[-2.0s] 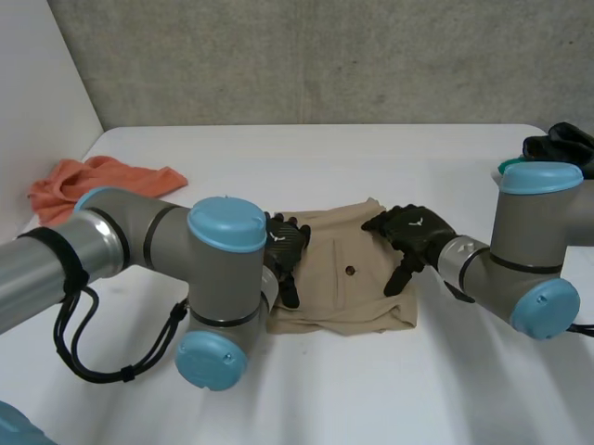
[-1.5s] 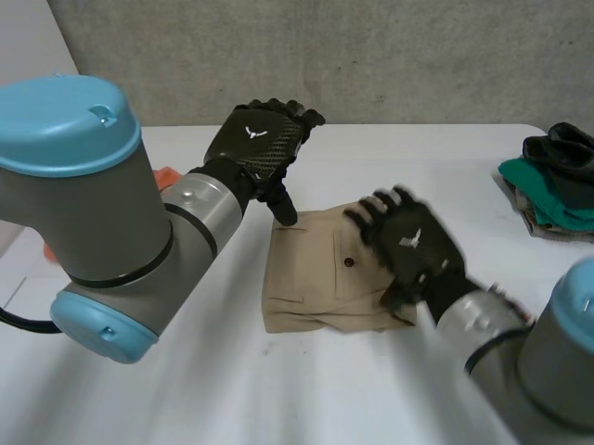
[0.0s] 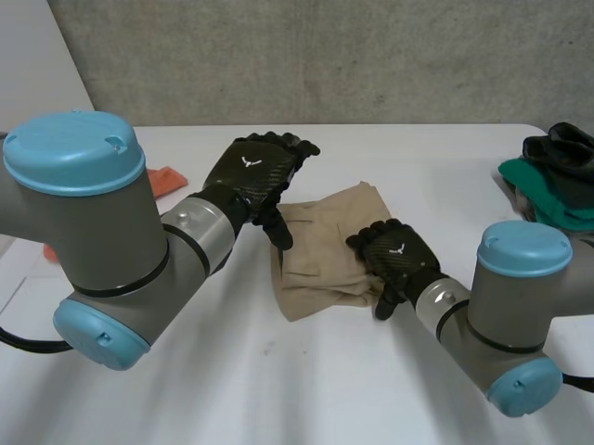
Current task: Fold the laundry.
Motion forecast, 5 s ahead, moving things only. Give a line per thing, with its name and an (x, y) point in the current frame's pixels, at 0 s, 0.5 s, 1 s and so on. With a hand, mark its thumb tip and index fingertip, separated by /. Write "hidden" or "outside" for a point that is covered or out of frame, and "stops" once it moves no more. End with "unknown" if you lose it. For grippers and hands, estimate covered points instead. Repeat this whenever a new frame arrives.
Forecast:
khaki shorts: (332, 252) (339, 227) (345, 201) (555, 47) (568, 141) (569, 146) stops
orange towel: (97, 195) (97, 195) (97, 195) (97, 195) (97, 195) (98, 195) (99, 194) (101, 194) (115, 197) (178, 224) (242, 252)
left robot hand: (286, 248)/(317, 151) (289, 244)/(320, 147) (291, 241)/(323, 144) (318, 218)/(358, 102) (371, 242)/(442, 114) (363, 252)/(435, 130) (264, 235)/(313, 148) (166, 219)/(191, 165) (111, 209)/(123, 170) (135, 239)/(150, 180) (160, 270)/(178, 190)
right robot hand: (381, 316)/(349, 242) (382, 260)/(355, 201) (382, 204)/(361, 159) outside outside outside outside outside (457, 301)/(414, 219) (450, 316)/(410, 229) (442, 331)/(405, 239)

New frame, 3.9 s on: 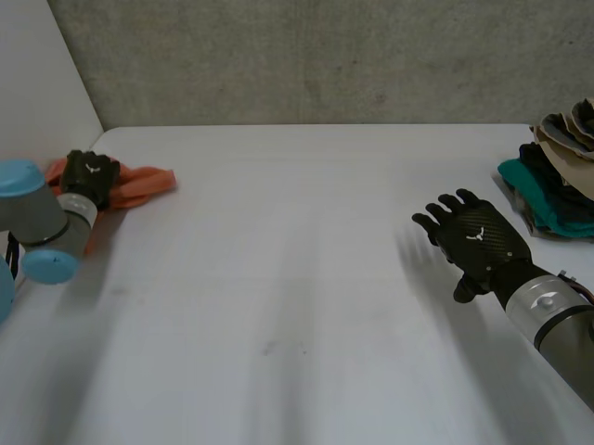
orange towel: (102, 192) (166, 219) (229, 246) (267, 262) (268, 262) (270, 261) (272, 253) (290, 247) (314, 252) stops
left robot hand: (106, 203)/(117, 168) (130, 233)/(145, 178) (155, 264)/(173, 188) (160, 298)/(182, 216) (176, 318)/(202, 249) (229, 298)/(245, 241) (228, 269)/(236, 226) (220, 275)/(236, 220) (238, 305)/(264, 226) (256, 373)/(285, 289) (257, 374)/(283, 286)
right robot hand: (459, 299)/(415, 217) (451, 313)/(411, 227) (444, 328)/(406, 237) (400, 333)/(364, 244) (343, 321)/(309, 245) (350, 322)/(320, 246) (366, 296)/(342, 227) (403, 222)/(401, 174) (458, 240)/(450, 171) (460, 310)/(431, 230) (459, 326)/(427, 244)

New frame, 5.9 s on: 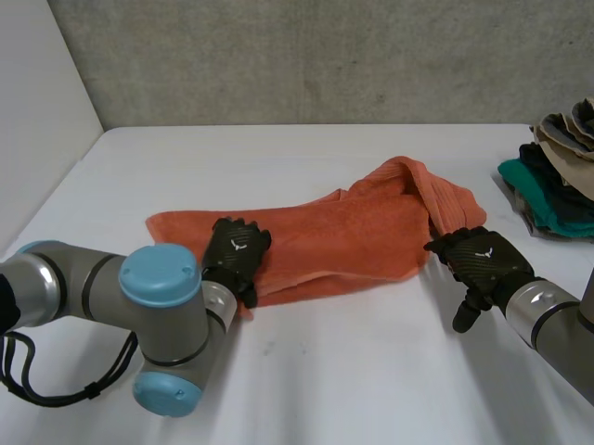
orange towel: (317, 240) (317, 233) (316, 226) (316, 219) (302, 252) (321, 275) (333, 293) (328, 225) (328, 130) (334, 100) (316, 223)
left robot hand: (251, 305)/(267, 236) (241, 270)/(256, 209) (230, 235)/(245, 181) (219, 199)/(234, 153) (168, 185)/(176, 144) (200, 239)/(210, 200) (213, 256)/(225, 217) (163, 166)/(171, 124) outside outside (186, 222)/(194, 185)
right robot hand: (459, 329)/(426, 248) (438, 317)/(408, 236) (417, 306)/(390, 224) (396, 294)/(371, 212) (445, 197)/(423, 161) (456, 211)/(416, 163) (469, 256)/(444, 220) (547, 171)/(532, 137) outside outside (442, 253)/(415, 214)

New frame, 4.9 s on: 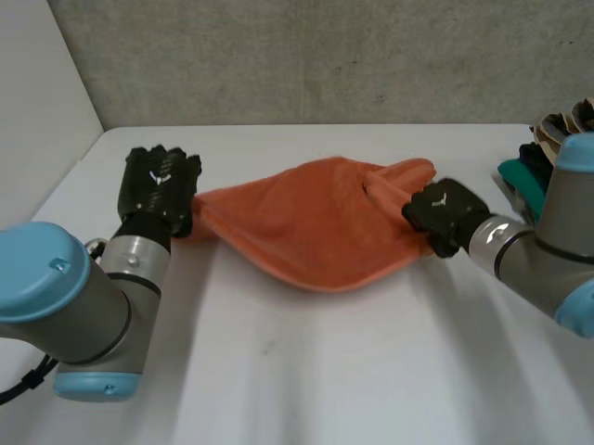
orange towel: (316, 221) (308, 222) (264, 188) (243, 183) (243, 194) (261, 158) (284, 111) (306, 63) (327, 127) (348, 218) (336, 253)
left robot hand: (187, 225)/(196, 188) (183, 184)/(190, 145) (186, 67)/(193, 20) outside (184, 13)/(188, 0) (166, 12)/(170, 0) (143, 10)/(148, 0) (121, 8)/(125, 0) (130, 97)/(135, 79) (148, 210)/(153, 177) (124, 271)/(136, 236)
right robot hand: (438, 250)/(409, 219) (448, 267)/(431, 202) (412, 288)/(406, 223) (357, 306)/(348, 271) (336, 364)/(325, 280) (375, 295)/(362, 217) (429, 195)/(413, 135) (483, 94)/(465, 53) (492, 161)/(481, 132) (489, 269)/(488, 250) (574, 249)/(541, 216)

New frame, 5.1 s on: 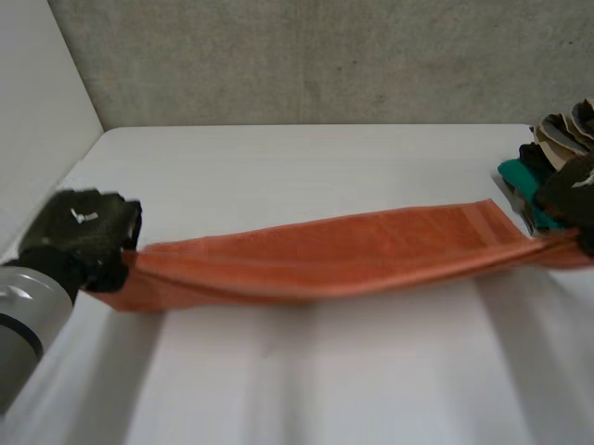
orange towel: (334, 258) (334, 245) (316, 193) (311, 239) (316, 267) (316, 257) (316, 257) (330, 258) (410, 274) (394, 280) (354, 278)
left robot hand: (121, 278)/(134, 243) (148, 247)/(158, 216) (151, 213)/(158, 186) (135, 285)/(146, 252) (133, 294)/(148, 251) (162, 255)/(169, 181) (154, 261)/(165, 168) (175, 275)/(185, 180) (171, 257)/(179, 154) (216, 253)/(231, 151) (283, 263)/(309, 167)
right robot hand: (585, 247)/(548, 211) (519, 234)/(490, 200) (482, 203)/(463, 170) (487, 278)/(459, 244) (488, 241)/(460, 210) (444, 217)/(414, 162) (492, 268)/(461, 201) (509, 259)/(489, 230) outside outside (416, 316)/(381, 233)

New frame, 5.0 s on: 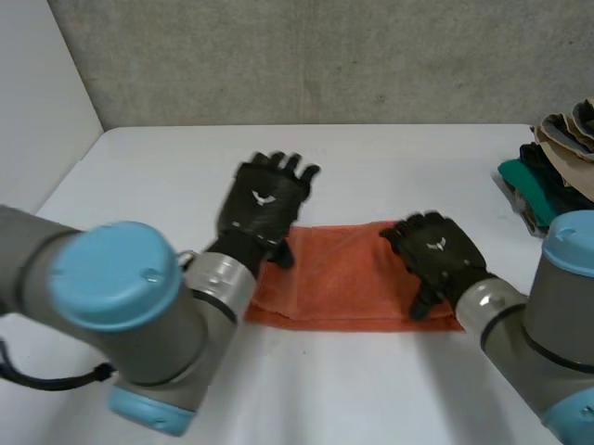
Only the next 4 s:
khaki shorts: (569, 146) (569, 146) (569, 146) (569, 146) (569, 146) (569, 146) hidden hidden (568, 159)
orange towel: (351, 278) (337, 272) (328, 278) (325, 284) (323, 283) (321, 278) (353, 203) (408, 82) (571, 111)
left robot hand: (289, 264)/(316, 168) (247, 257)/(267, 155) (279, 240)/(296, 138) (283, 310)/(291, 226) (291, 290)/(315, 200) (296, 273)/(328, 178) (297, 257)/(329, 155) (299, 227)/(331, 114) (317, 246)/(357, 131)
right robot hand: (416, 316)/(381, 233) (342, 278)/(314, 237) (373, 261)/(353, 180) (368, 302)/(344, 230) (356, 342)/(320, 273) (348, 337)/(311, 272) (382, 231)/(357, 174) (444, 74)/(432, 28) outside

